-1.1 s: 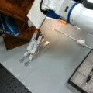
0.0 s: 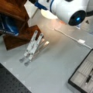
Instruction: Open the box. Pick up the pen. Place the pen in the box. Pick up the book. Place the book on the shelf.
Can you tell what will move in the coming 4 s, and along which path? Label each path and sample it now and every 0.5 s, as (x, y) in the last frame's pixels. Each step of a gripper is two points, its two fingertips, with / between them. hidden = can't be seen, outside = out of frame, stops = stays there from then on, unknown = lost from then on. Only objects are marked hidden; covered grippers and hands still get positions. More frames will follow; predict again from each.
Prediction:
white book: (33, 4) (31, 3) (30, 2) (29, 3) (28, 5) stops
gripper: outside outside outside outside outside outside outside/(54, 4) (47, 2)/(59, 10) (53, 14)/(66, 23)

